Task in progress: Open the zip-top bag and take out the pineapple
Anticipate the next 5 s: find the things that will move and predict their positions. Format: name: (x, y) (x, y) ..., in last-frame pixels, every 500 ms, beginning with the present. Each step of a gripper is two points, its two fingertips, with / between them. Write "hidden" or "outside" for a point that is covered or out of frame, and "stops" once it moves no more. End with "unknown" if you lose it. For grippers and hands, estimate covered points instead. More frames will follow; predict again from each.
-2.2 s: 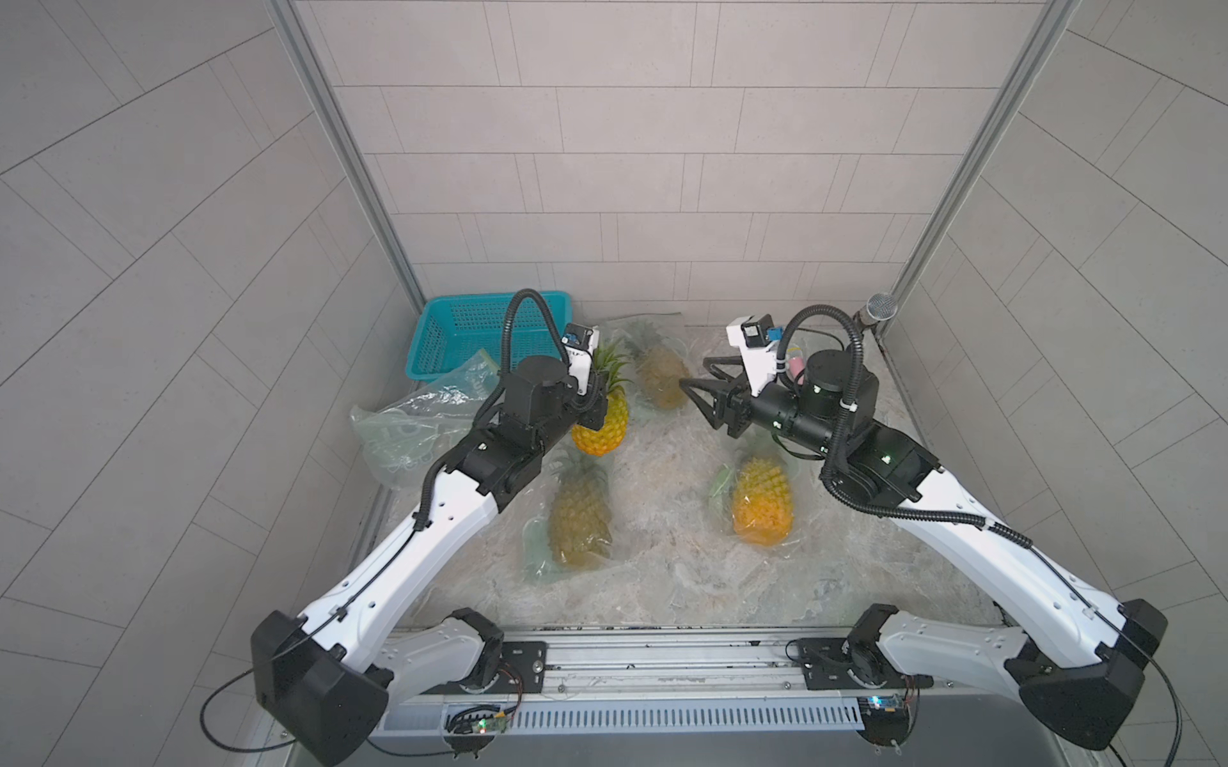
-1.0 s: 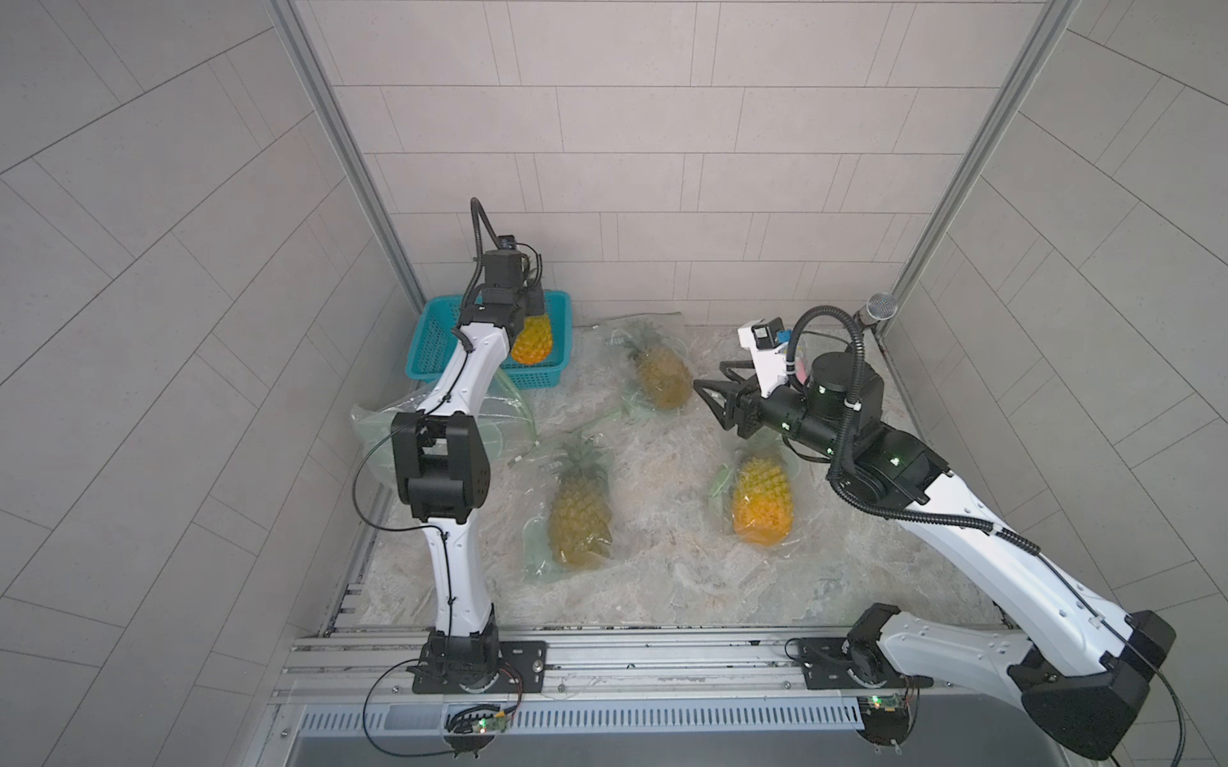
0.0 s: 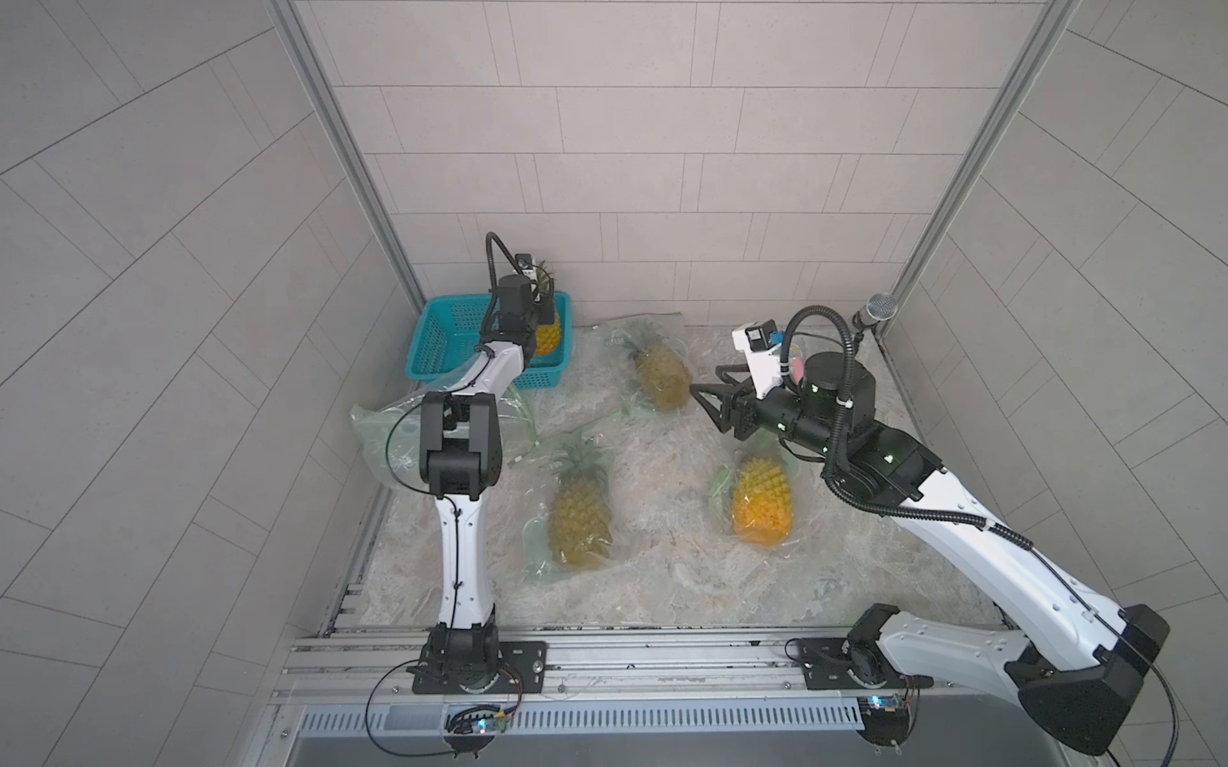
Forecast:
clear zip-top bag with green seal: (574, 504) (574, 504) (574, 504) (574, 504) (574, 504) (574, 504) (574, 504) (578, 502) (581, 502) (595, 504) (601, 506)
left gripper: (537, 297)/(551, 297) (537, 303)/(551, 303) (531, 311)/(557, 311) (525, 303)/(551, 303) (535, 341)/(549, 353) (553, 395)/(564, 412) (574, 439)/(589, 443) (578, 451)/(585, 451) (589, 449)/(597, 447) (612, 462)/(618, 460) (614, 474)/(620, 470)
right gripper: (716, 368)/(689, 387) (710, 370)/(683, 389) (708, 372)/(682, 391) (716, 374)/(689, 391) (739, 378)/(710, 393) (743, 401)/(718, 414) (739, 412)/(716, 424) (733, 418)/(710, 428) (725, 416)/(702, 426) (693, 405)/(670, 420) (660, 424)/(641, 441)

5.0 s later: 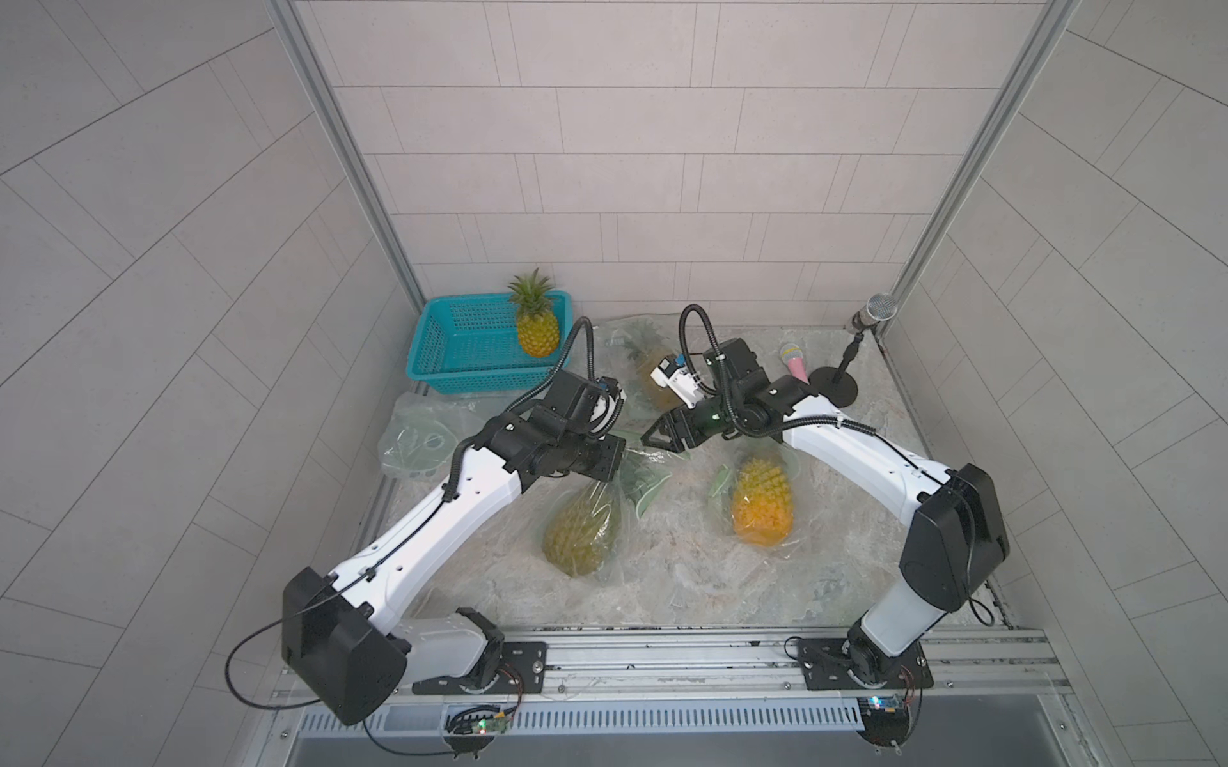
greenish-yellow pineapple: (587, 518) (587, 518) (587, 520) (627, 477) (631, 476) (633, 477) stops
clear zip-top bag with green seal: (601, 506) (602, 506) (606, 495) (641, 454) (647, 458) (651, 462) (652, 464) (652, 466) (653, 471) (657, 480) (657, 480)
left gripper: (614, 474)/(620, 470) (614, 476)/(620, 472) (616, 466)/(624, 454) (589, 410)/(579, 439) (581, 397)/(570, 412) (585, 382)/(589, 405) (594, 380)/(603, 404) (601, 397)/(604, 409) (602, 407)/(602, 411) stops
right gripper: (660, 424)/(641, 441) (652, 447)/(647, 454) (654, 431)/(652, 435) (666, 418)/(664, 422) (675, 437)/(673, 441) (680, 445)/(678, 449) (681, 449)/(679, 453) (679, 448)/(677, 452) (679, 438)/(676, 447) (672, 412)/(665, 437) (652, 410)/(646, 437)

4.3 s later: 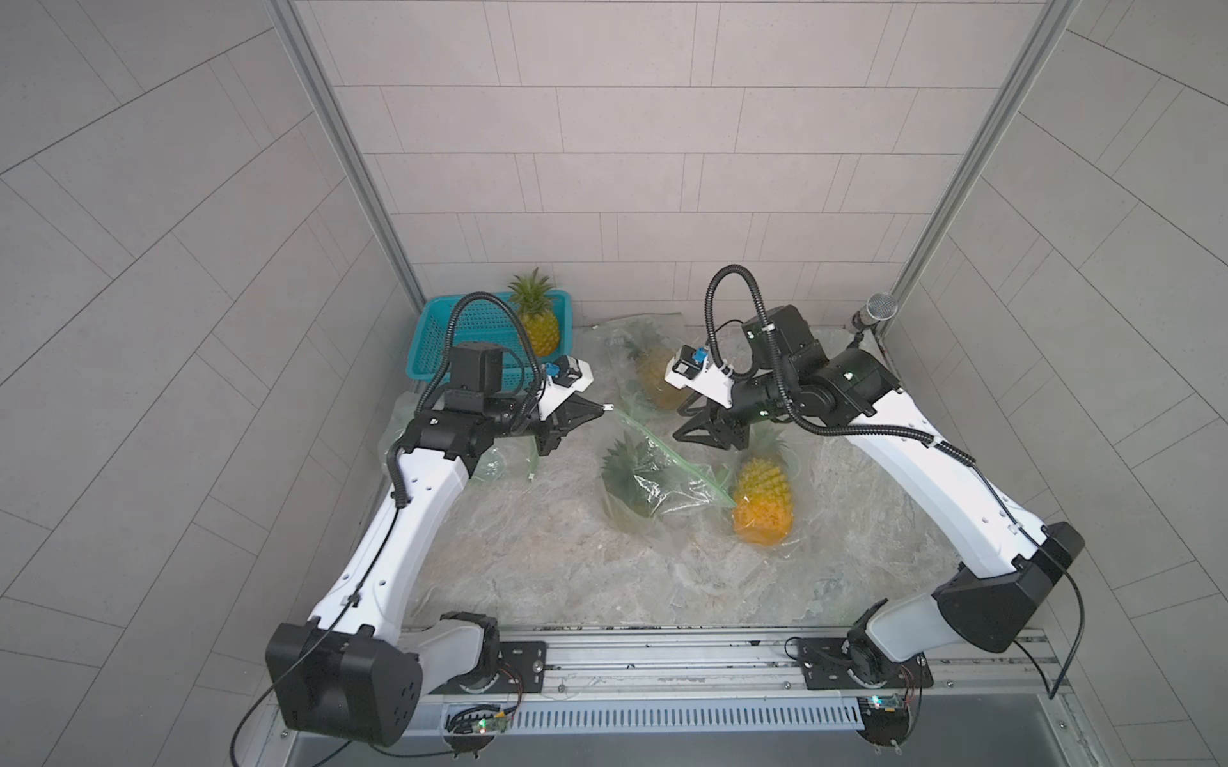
left gripper: (604, 408)/(604, 412) (602, 412)/(602, 416) (600, 416)/(600, 420) stops
right gripper: (679, 412)/(673, 437) (660, 411)/(654, 437) (641, 409)/(634, 437) (631, 415)/(625, 435) (635, 429)/(633, 433) (633, 435)/(631, 439) (633, 435)/(631, 439) (625, 427)/(623, 438) (611, 413)/(608, 436) (604, 418)/(603, 432) (601, 422)/(601, 427)

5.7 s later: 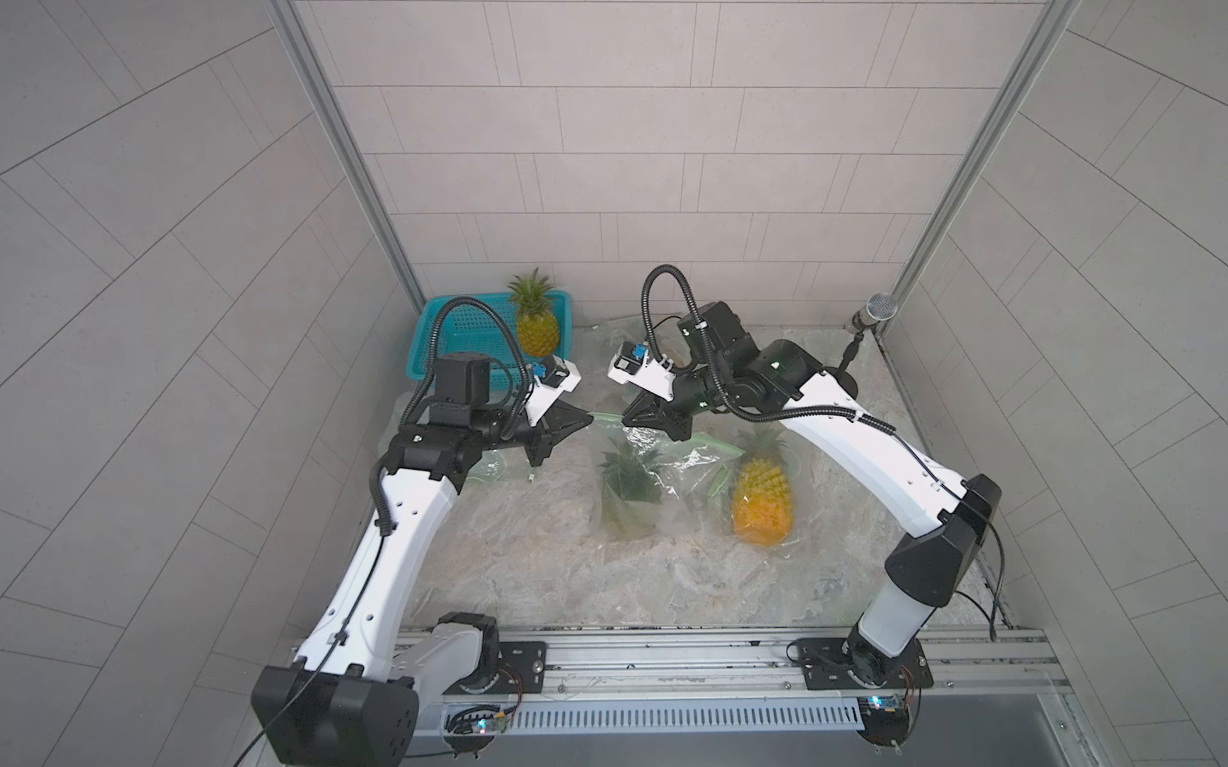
right gripper: (622, 420)/(622, 424) (654, 422)/(654, 426) (689, 424)/(689, 428) (704, 424)/(704, 428) (716, 426)/(716, 430) (718, 426)/(718, 430) (712, 429)/(712, 435) (706, 416)/(700, 435) (672, 412)/(664, 431) (646, 421)/(642, 439) (635, 432)/(636, 450)

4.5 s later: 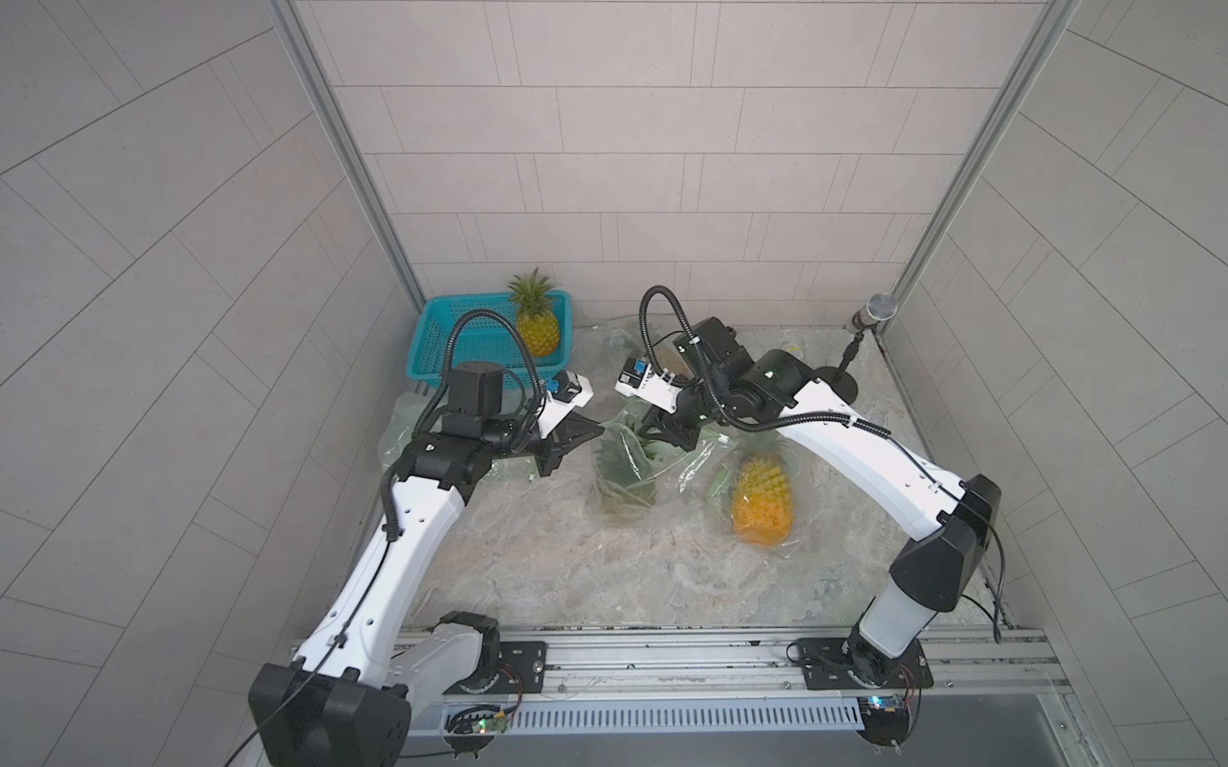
greenish-yellow pineapple: (624, 472) (623, 473) (622, 474) (620, 479) (631, 478) (641, 439) (649, 424) (642, 418) (639, 418) (638, 418) (649, 414)
clear zip-top bag with green seal: (649, 460) (647, 462) (645, 464) (643, 466) (654, 466) (660, 431) (662, 414) (664, 407) (662, 407) (653, 409) (631, 414)
left gripper: (604, 426)/(604, 430) (603, 427)/(603, 431) (602, 427)/(602, 431) (599, 426)/(599, 430) (580, 392)/(594, 406) (561, 382)/(558, 409) (560, 391)/(556, 405) (569, 391)/(567, 398) (575, 393)/(573, 399) (572, 402)/(570, 408) (550, 416)/(550, 422)
right gripper: (645, 422)/(641, 439) (635, 433)/(636, 451) (626, 443)/(632, 462) (629, 451)/(635, 462) (651, 449)/(657, 457) (688, 417)/(692, 425) (704, 403)/(706, 410) (700, 397)/(702, 405) (697, 396)/(698, 404) (691, 393)/(691, 400) (689, 387)/(689, 394)

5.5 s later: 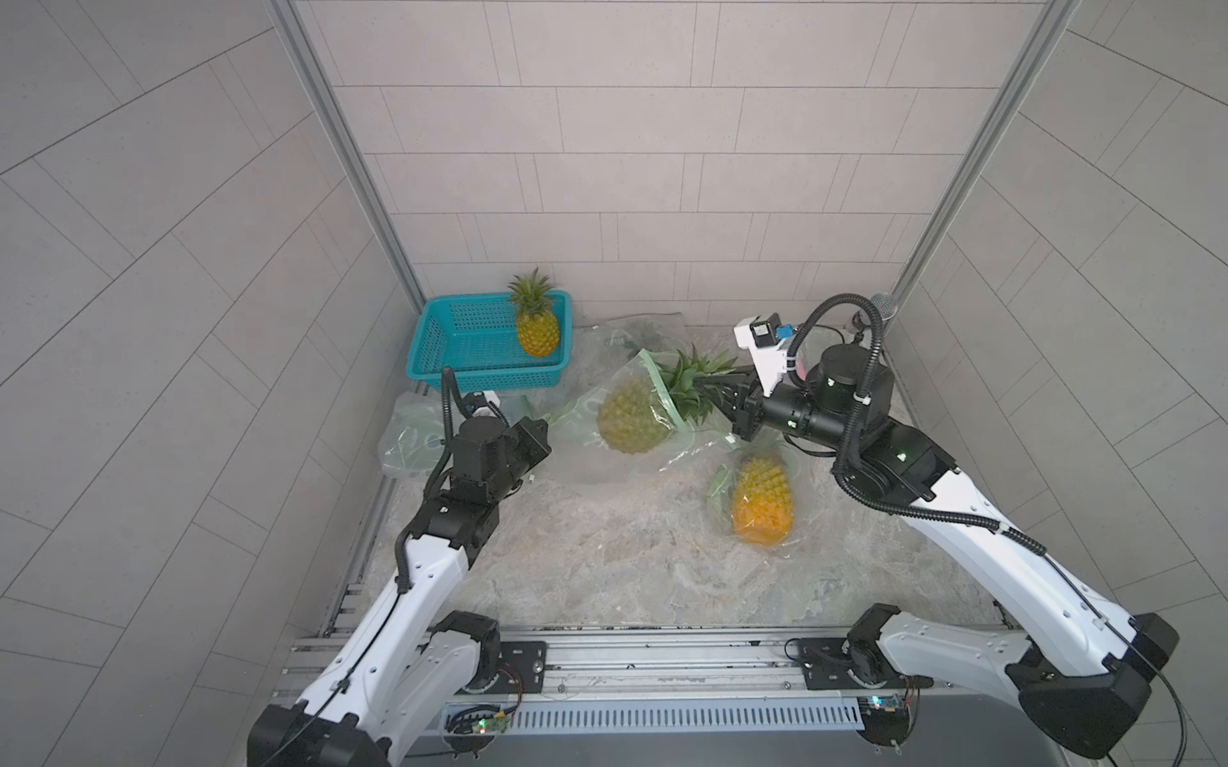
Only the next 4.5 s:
greenish-yellow pineapple: (654, 405) (659, 406) (663, 404) (668, 403) (671, 403) (673, 404) (672, 408) (675, 405) (685, 401) (689, 407)
clear zip-top bag with green seal: (620, 414) (615, 419) (611, 423) (606, 426) (602, 426) (599, 427) (605, 431) (602, 431) (595, 433) (589, 435)
left gripper: (547, 422)/(547, 428) (542, 425)/(542, 430) (536, 428)/(536, 434) (529, 430)/(529, 436) (526, 433)/(526, 439) (524, 436)/(524, 442) (532, 431)/(532, 437) (524, 433)/(524, 438) (516, 437)/(516, 443) (512, 441)/(512, 447)
right gripper: (695, 380)/(695, 387) (701, 379)/(701, 387) (707, 378)/(707, 385) (712, 378)/(712, 386) (715, 379)/(715, 387) (717, 381)/(717, 388) (713, 382)/(713, 389) (718, 380)/(718, 388) (727, 378)/(727, 385) (733, 382)/(733, 389)

